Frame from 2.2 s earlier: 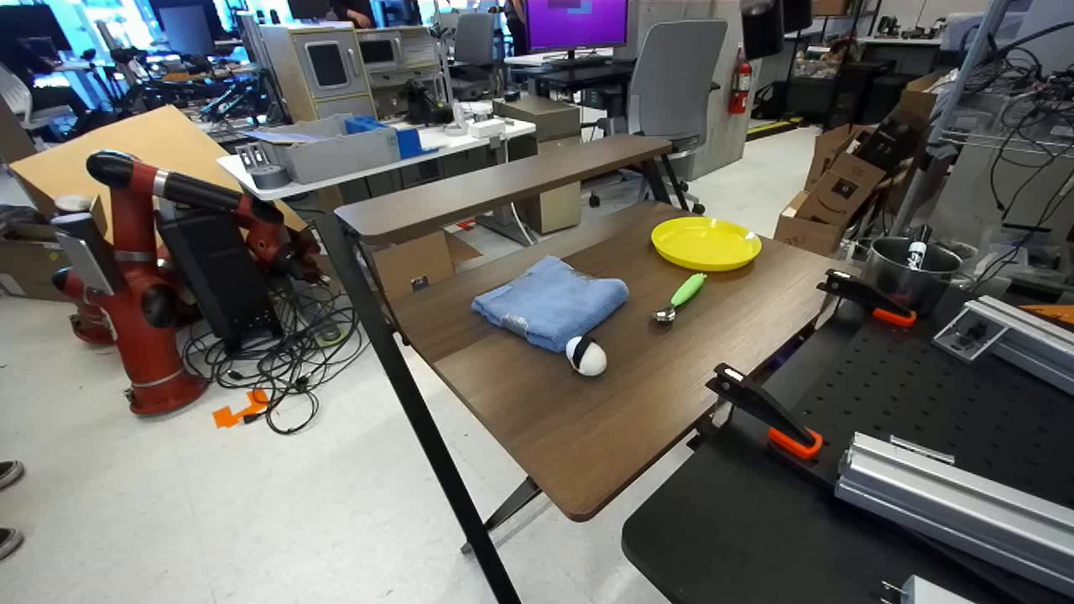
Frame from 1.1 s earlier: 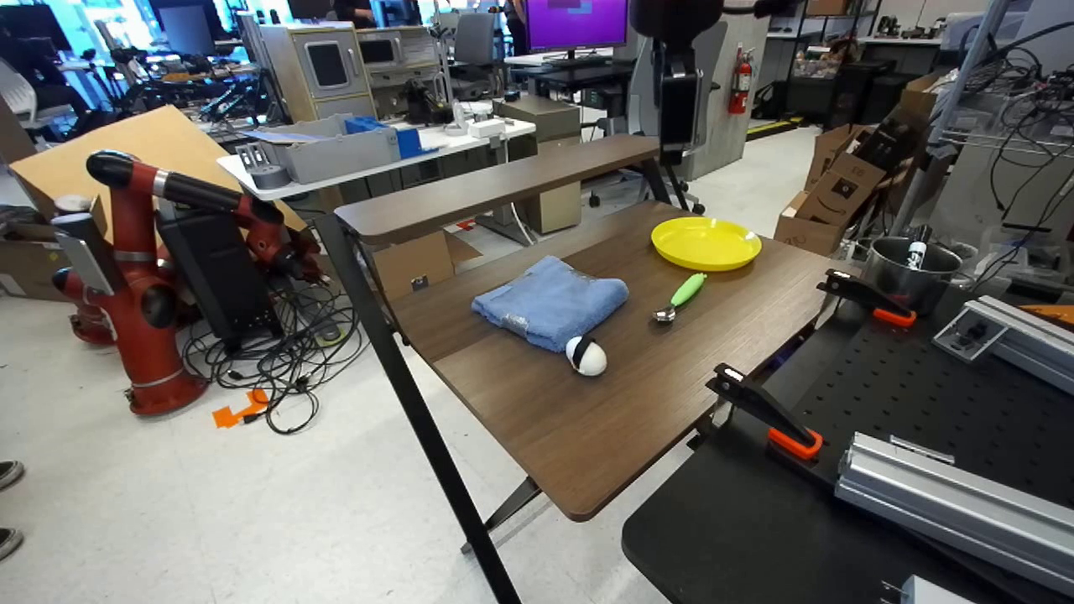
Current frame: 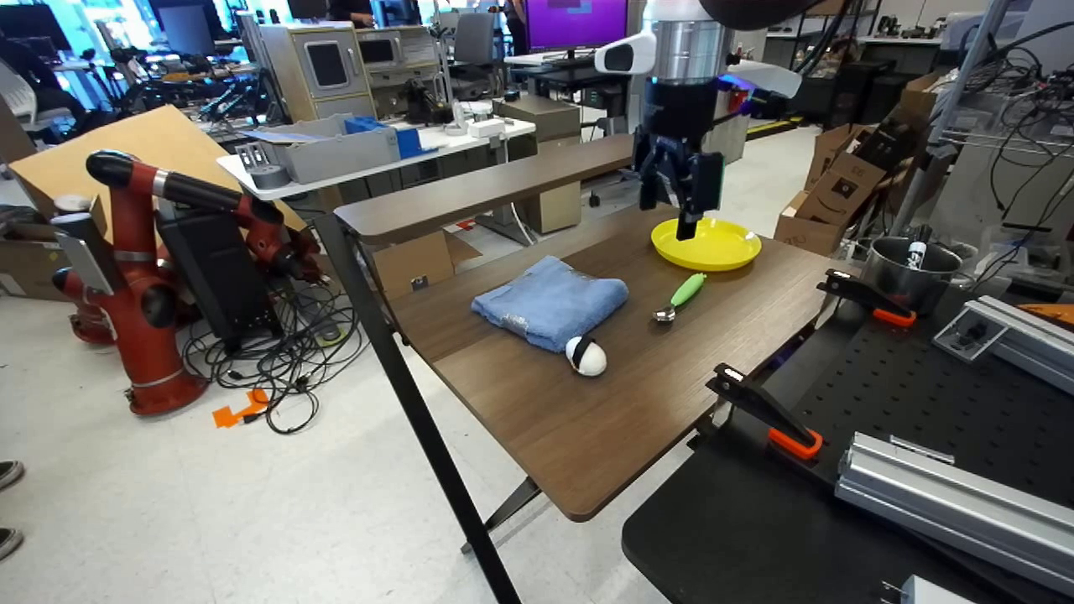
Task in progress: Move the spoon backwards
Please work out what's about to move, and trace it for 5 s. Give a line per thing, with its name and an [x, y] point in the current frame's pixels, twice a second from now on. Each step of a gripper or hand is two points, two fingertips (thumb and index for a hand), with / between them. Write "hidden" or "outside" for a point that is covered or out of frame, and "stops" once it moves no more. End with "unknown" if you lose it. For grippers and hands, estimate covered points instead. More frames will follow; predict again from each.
green-handled spoon: [680, 297] [680, 297] [680, 297] [680, 297] [680, 297] [680, 297] [677, 297] [669, 296] [668, 296] [672, 274] [677, 235]
gripper: [649, 210]/[685, 237] [648, 213]/[684, 240] [650, 223]/[689, 251] [650, 244]/[694, 272] [657, 264]/[702, 290] [668, 265]/[712, 287] [672, 281]/[712, 299] [677, 286]/[692, 292] [677, 286]/[691, 291] [680, 285]/[695, 290] [683, 233]/[699, 237]

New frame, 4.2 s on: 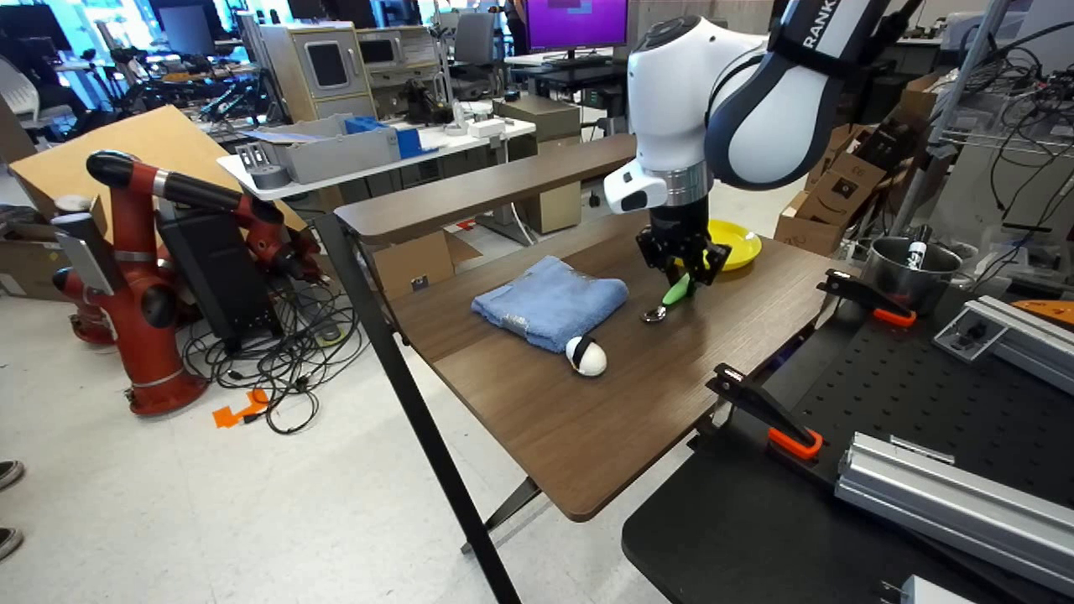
green-handled spoon: [670, 297] [674, 258] [675, 218] [652, 182] [629, 180] [614, 202] [608, 222] [604, 242] [601, 248] stops
human hand: outside outside [1062, 57]/[1045, 69] [1021, 86]/[996, 106] [999, 120]/[976, 133] [1001, 140]/[976, 152] [1005, 154]/[978, 168] [1008, 165]/[980, 182] [1007, 173]/[977, 190] stops
gripper: [677, 288]/[691, 293] [682, 267]/[698, 272] [678, 213]/[694, 217] [655, 172]/[669, 176] [635, 179]/[649, 182] [619, 201]/[632, 204] [613, 222]/[626, 224] [611, 240]/[624, 242] [608, 245]/[620, 247] stops

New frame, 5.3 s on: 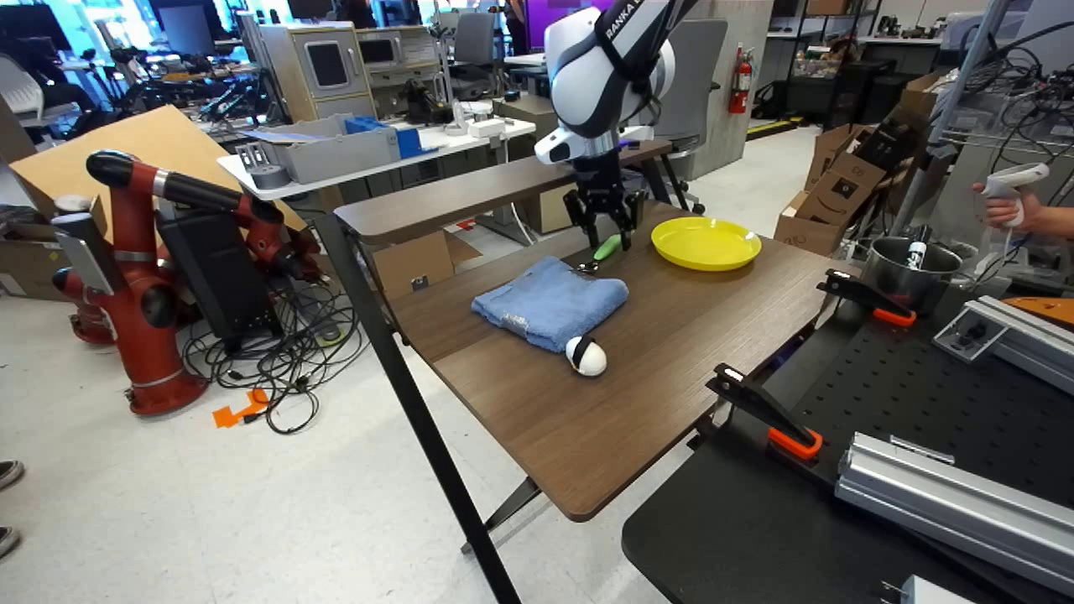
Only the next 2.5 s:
human hand: [1012, 174]/[977, 188] [1032, 149]/[1000, 161] [1054, 141]/[1025, 154] [1067, 122]/[1040, 134] outside outside
gripper: [598, 246]/[627, 248] [589, 242]/[632, 244] [588, 245]/[632, 246] [591, 253]/[638, 254] [599, 246]/[650, 248] [607, 235]/[661, 239]

